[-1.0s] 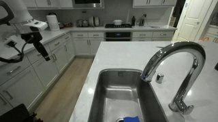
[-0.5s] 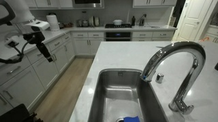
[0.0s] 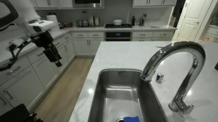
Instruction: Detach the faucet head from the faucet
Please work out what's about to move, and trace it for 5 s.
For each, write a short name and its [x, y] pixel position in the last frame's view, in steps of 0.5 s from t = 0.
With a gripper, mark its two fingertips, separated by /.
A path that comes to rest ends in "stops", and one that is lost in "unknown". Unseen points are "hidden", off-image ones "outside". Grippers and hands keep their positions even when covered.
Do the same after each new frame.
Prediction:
chrome faucet head: [150, 69] [150, 69] [150, 69] [150, 69] [150, 69] [150, 69] [150, 69] [150, 69] [150, 69] [149, 68] [143, 68]
gripper: [61, 65]/[60, 59] [64, 76]/[68, 67] [69, 85]/[78, 73] [78, 90]/[88, 77] [96, 81]/[99, 71] [117, 74]/[116, 65] [136, 73]/[131, 65] [150, 73]/[143, 65] [159, 73]/[151, 65] [160, 74]/[156, 70] [156, 71]/[154, 69]

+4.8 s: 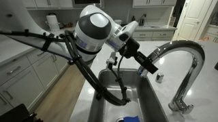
chrome faucet head: [147, 66] [137, 70] [127, 78] [122, 89] [119, 98] [129, 94] [138, 90] [144, 86] [141, 83] stops
gripper: [157, 71]/[155, 70] [150, 70]/[149, 69] [133, 84]/[133, 83] [123, 100]/[123, 100] [123, 105]/[123, 105] [130, 104]/[130, 104] [130, 106]/[128, 102] [121, 108]/[119, 101] [109, 92]/[106, 85] [94, 79]/[91, 72] [82, 74]/[80, 67]

